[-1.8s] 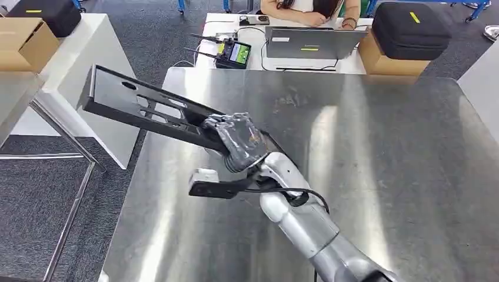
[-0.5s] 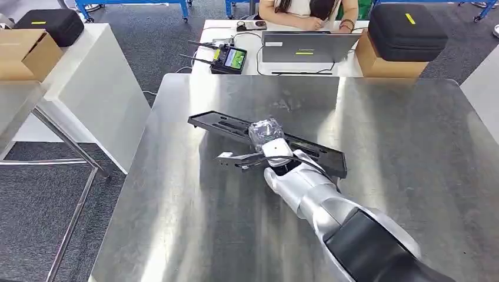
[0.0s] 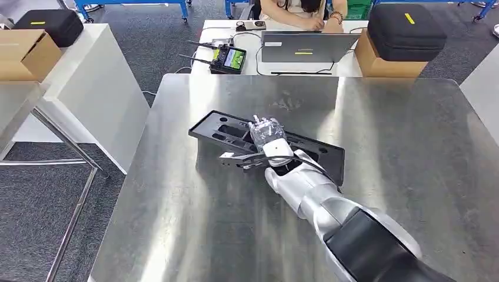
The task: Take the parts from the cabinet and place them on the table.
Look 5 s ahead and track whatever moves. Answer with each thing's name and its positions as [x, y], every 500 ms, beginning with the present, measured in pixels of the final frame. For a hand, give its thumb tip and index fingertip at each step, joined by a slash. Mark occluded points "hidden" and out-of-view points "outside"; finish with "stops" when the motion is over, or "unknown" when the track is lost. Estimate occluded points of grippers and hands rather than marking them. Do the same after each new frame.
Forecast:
long black plastic panel: [267, 146] [267, 146] [267, 146] [267, 146] [267, 147] [267, 148] [251, 144] [228, 135] [221, 122] [213, 108] [223, 96]
grey five-fingered robot hand: [241, 142]/[250, 122] [232, 140]/[250, 119] [220, 126]/[237, 94] [230, 109]/[227, 62] [346, 133]/[301, 61] [356, 164]/[298, 93] [345, 168]/[286, 103] [331, 168]/[275, 109] [324, 170]/[270, 115] [317, 170]/[265, 116] [313, 170]/[260, 117]
left hand of person in light top: [320, 21]/[324, 25] [299, 8]/[302, 12] [294, 3]/[298, 7] outside outside outside outside outside outside outside outside
right hand of person in light top: [323, 32]/[328, 37] [317, 32]/[324, 37] [300, 5]/[299, 10] outside outside outside outside outside outside outside outside

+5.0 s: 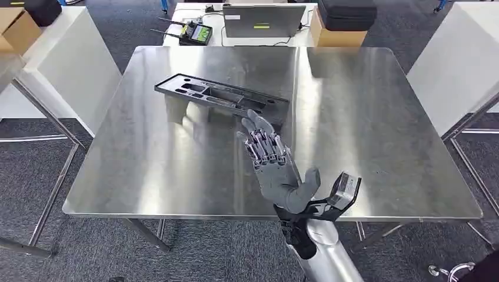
long black plastic panel: [223, 96] [223, 87] [234, 76] [240, 63] [248, 51] [243, 39] [251, 29] [242, 18] [246, 7] [235, 4] [222, 3]
grey five-fingered robot hand: [313, 170]/[260, 117] [311, 173]/[260, 119] [315, 176]/[265, 123] [317, 176]/[267, 123] [316, 176]/[267, 123] [318, 175]/[278, 125] [328, 187]/[314, 152] [340, 232]/[331, 206] outside outside outside
left hand of person in black shirt: outside outside outside outside outside outside outside [405, 131]/[400, 128] [399, 120]/[395, 118] [386, 110]/[383, 107] [376, 104]/[373, 102]

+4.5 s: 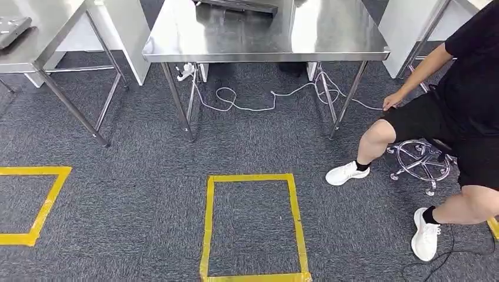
long black plastic panel: [235, 4] [222, 3] [209, 3] [188, 3] [134, 9] [80, 17] [34, 27] [6, 36] hidden hidden hidden
left hand of person in black shirt: [386, 110]/[383, 107] [376, 104]/[373, 102] [365, 98]/[362, 96] [348, 91]/[345, 90] [302, 82]/[299, 80] [264, 77]/[261, 76] [231, 75]/[228, 73] [204, 75]/[200, 72] [168, 79]/[165, 77] [130, 87]/[126, 85] [96, 96]/[91, 95]
right hand of person in black shirt: outside outside outside [469, 147]/[474, 149] [411, 122]/[415, 123] [367, 107]/[371, 108] [330, 93]/[333, 94] [300, 84]/[304, 84] [265, 79]/[269, 79] [229, 76]/[233, 75] [199, 76]/[203, 74]

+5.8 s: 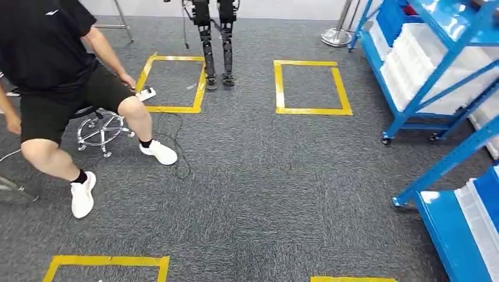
right hand of person in black shirt: [133, 88]/[136, 86] [100, 97]/[104, 95] [51, 122]/[55, 118] outside outside outside outside outside outside outside outside

